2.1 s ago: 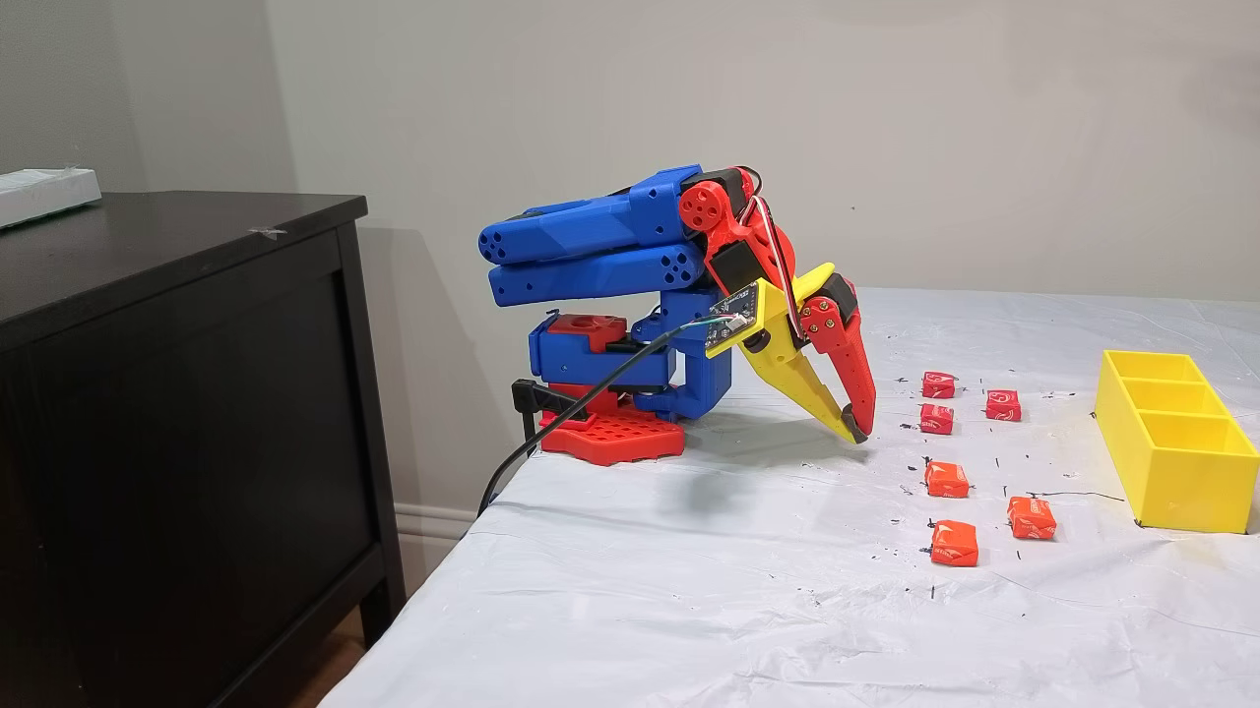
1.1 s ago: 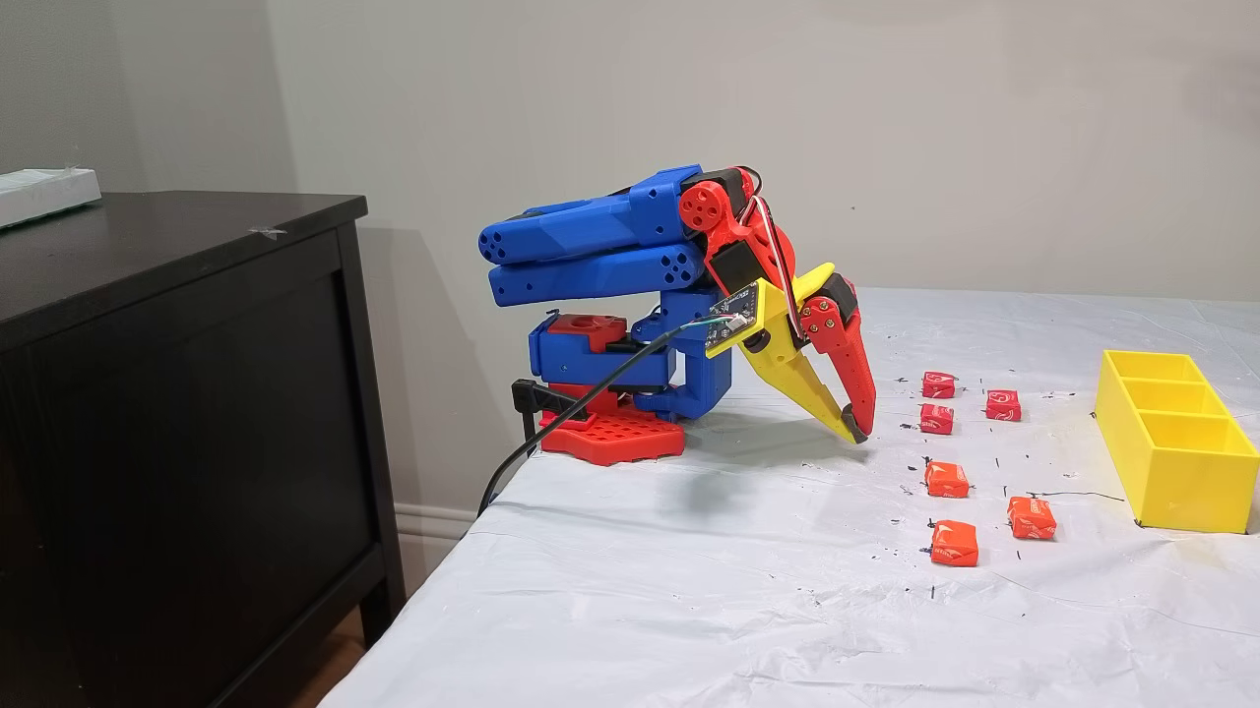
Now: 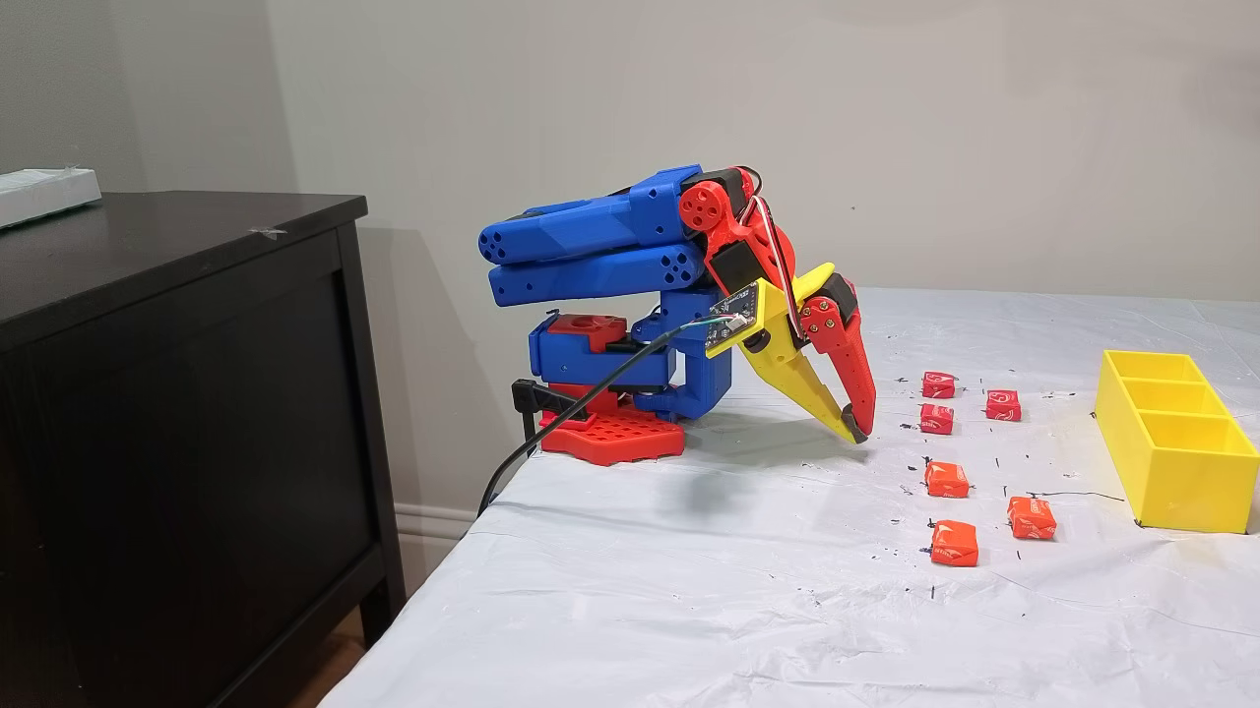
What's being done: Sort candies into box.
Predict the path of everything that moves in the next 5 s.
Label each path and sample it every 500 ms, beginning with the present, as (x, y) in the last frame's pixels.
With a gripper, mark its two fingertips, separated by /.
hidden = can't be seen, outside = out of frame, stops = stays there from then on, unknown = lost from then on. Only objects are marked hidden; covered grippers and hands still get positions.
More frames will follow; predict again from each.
yellow and red gripper: (853, 441)/(864, 439) (868, 398)/(879, 395) (883, 355)/(894, 352) (898, 313)/(910, 309) (922, 293)/(934, 291) (907, 321)/(923, 319) (904, 344)/(958, 343) (911, 358)/(987, 351) (908, 377)/(987, 369) (904, 391)/(982, 385) (901, 396)/(960, 392)

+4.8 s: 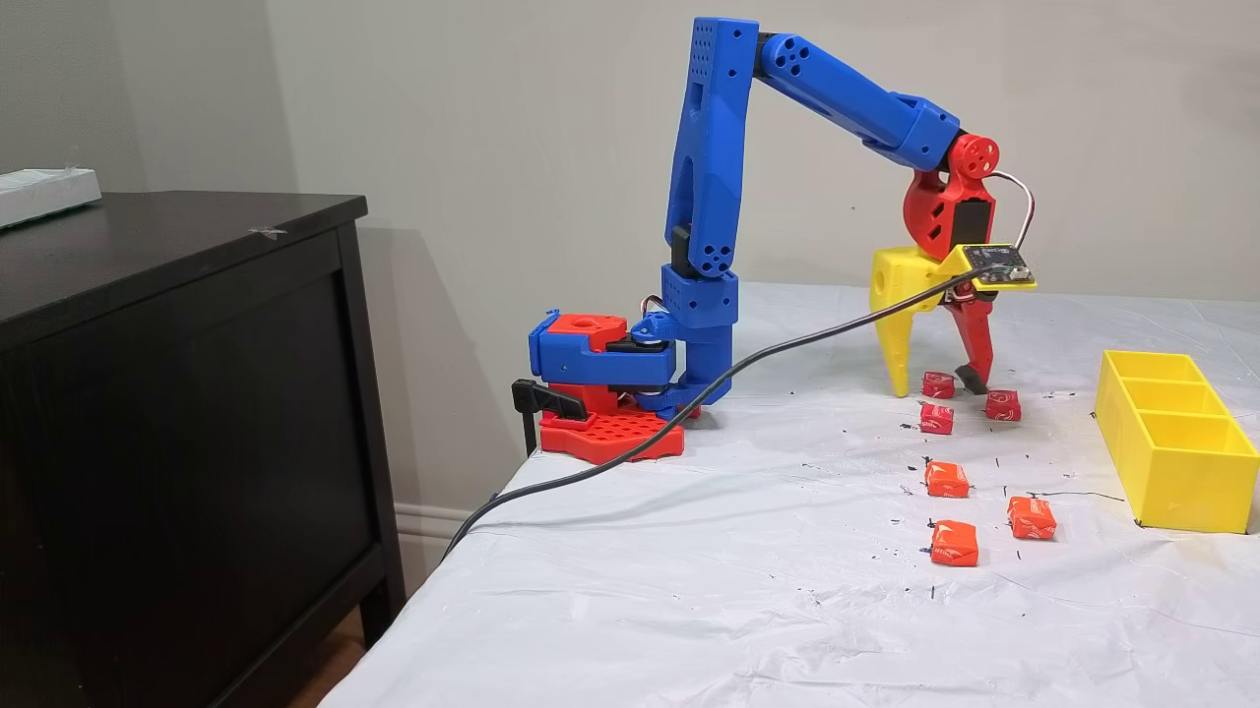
pinkish-red wrapped candy: (939, 385) (917, 384) (1045, 305) (1144, 302) (1135, 326) (1130, 334) hidden hidden hidden hidden hidden
yellow and red gripper: (902, 397)/(979, 393) (900, 393)/(931, 389) (1026, 319)/(1062, 310) (1127, 318)/(1166, 306) (1119, 340)/(1158, 330) (1110, 348)/(1160, 336) (1096, 348)/(1174, 331) (1073, 348)/(1111, 342) (1037, 354)/(1066, 355) (982, 370)/(1049, 374) (974, 381)/(1054, 382)

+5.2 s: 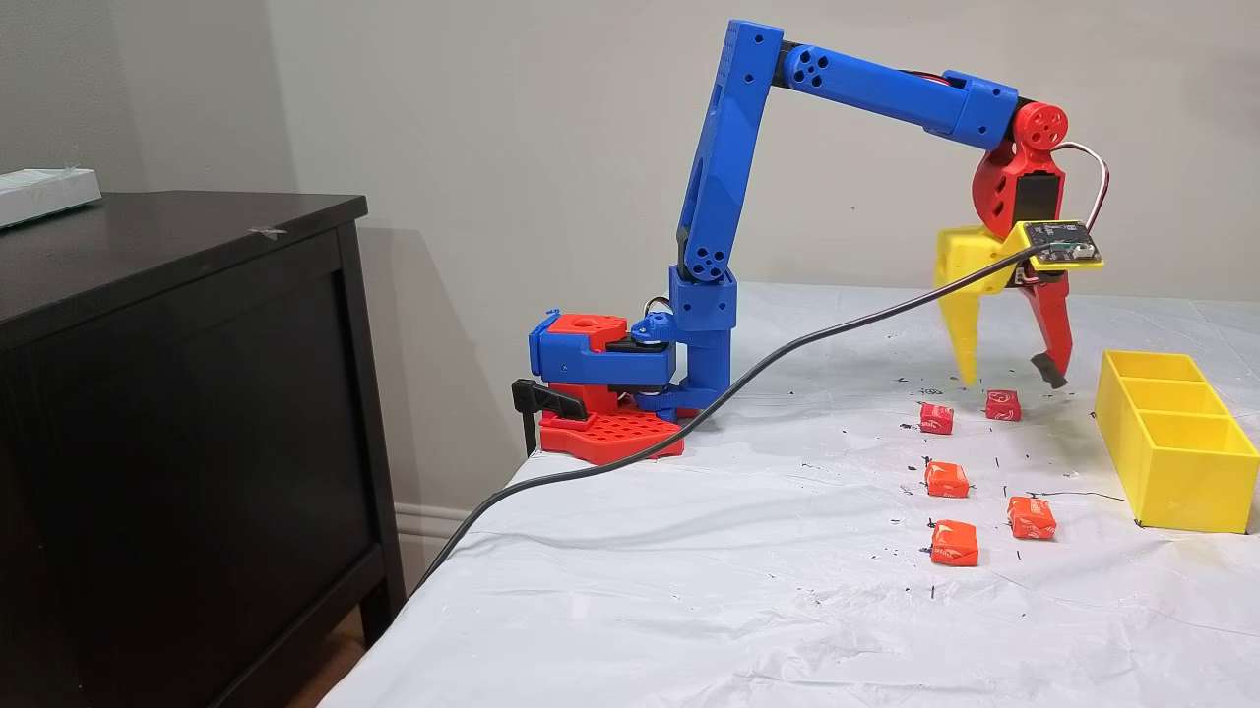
pinkish-red wrapped candy: (1002, 405) (1002, 405) (994, 405) (1057, 381) (1120, 357) (1183, 332) (1176, 357) (1179, 360) hidden hidden hidden
yellow and red gripper: (971, 385)/(1055, 385) (973, 413)/(1051, 415) (973, 413)/(1006, 415) (1035, 391)/(1072, 390) (1097, 368)/(1137, 365) (1160, 346)/(1203, 340) (1154, 370)/(1197, 365) (1151, 371)/(1215, 365) (1123, 375)/(1225, 368) (1040, 372)/(1118, 368) (957, 369)/(1011, 368)

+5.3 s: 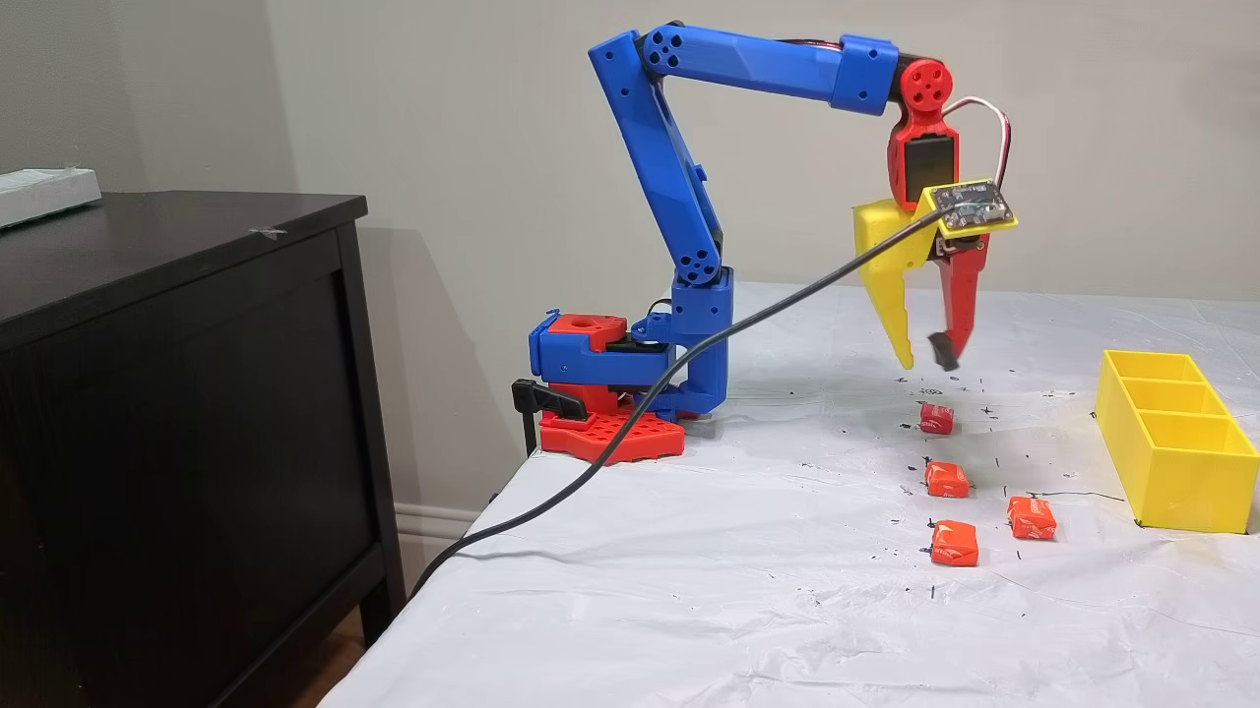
pinkish-red wrapped candy: (937, 419) (937, 419) (937, 419) (949, 410) (1007, 367) (1065, 324) (1134, 360) (1172, 375) (1179, 384) hidden hidden
yellow and red gripper: (908, 368)/(947, 368) (908, 389)/(960, 389) (908, 410)/(972, 410) (920, 419)/(992, 418) (983, 379)/(1040, 374) (1045, 338)/(1089, 330) (1114, 376)/(1160, 366) (1152, 390)/(1199, 379) (1157, 402)/(1207, 389) (1152, 408)/(1241, 386) (1143, 407)/(1234, 393)

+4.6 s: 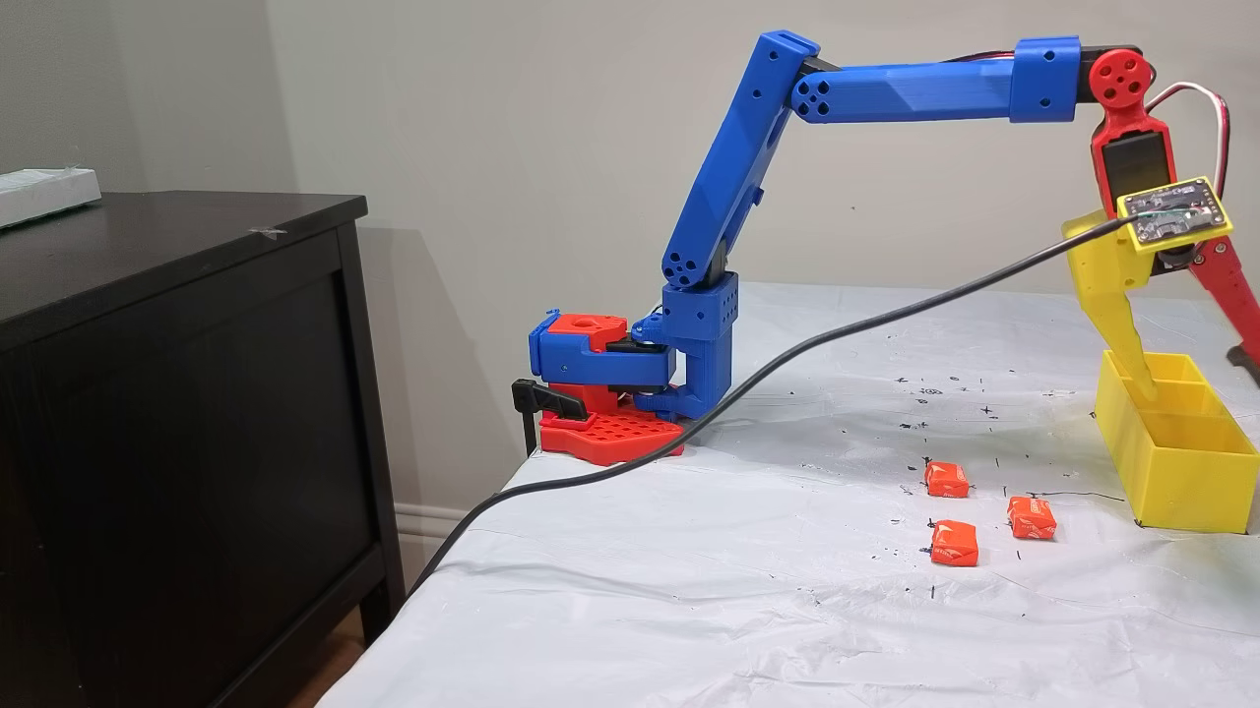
orange wrapped candy: (947, 478) (947, 478) (947, 478) (947, 478) (947, 478) (947, 478) (960, 458) (991, 409) (1063, 332) (1111, 325) (1135, 330)
yellow and red gripper: (1150, 407)/(1258, 382) (1142, 407)/(1228, 395) (1100, 397)/(1114, 395) (1013, 427)/(1063, 426) (925, 456)/(1012, 456) (913, 478)/(1008, 479) (936, 469)/(1018, 469) (969, 422)/(1024, 418) (1043, 350)/(1087, 336) (1094, 342)/(1136, 326) (1117, 346)/(1160, 331)

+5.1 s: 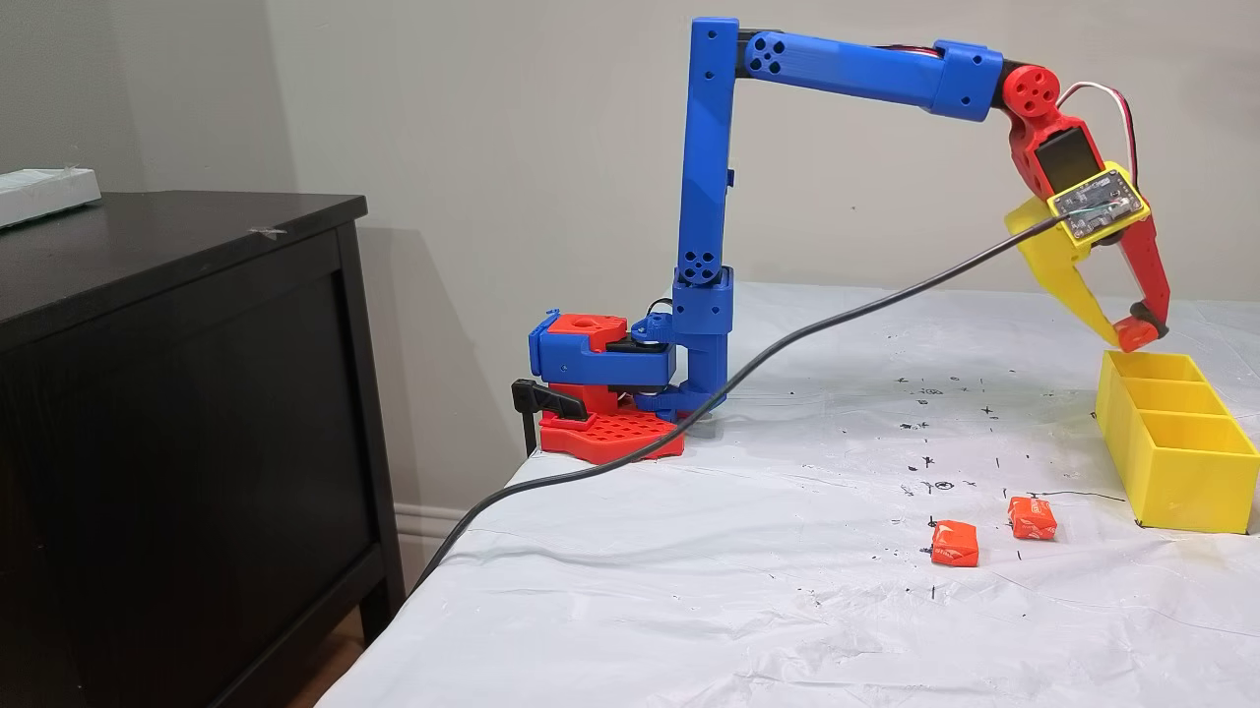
orange wrapped candy: (1032, 517) (1032, 517) (1032, 517) (1032, 517) (1032, 517) (1032, 517) (1032, 517) (1032, 517) (1032, 513) (1065, 441) (1116, 340)
yellow and red gripper: (1118, 348)/(1162, 334) (1119, 350)/(1172, 331) (1124, 348)/(1213, 307) (1097, 349)/(1139, 331) (1070, 370)/(1095, 367) (1042, 422)/(1096, 420) (1015, 473)/(1096, 472) (999, 513)/(1097, 514) (1003, 525)/(1079, 525) (1043, 456)/(1089, 449) (1097, 358)/(1142, 344)

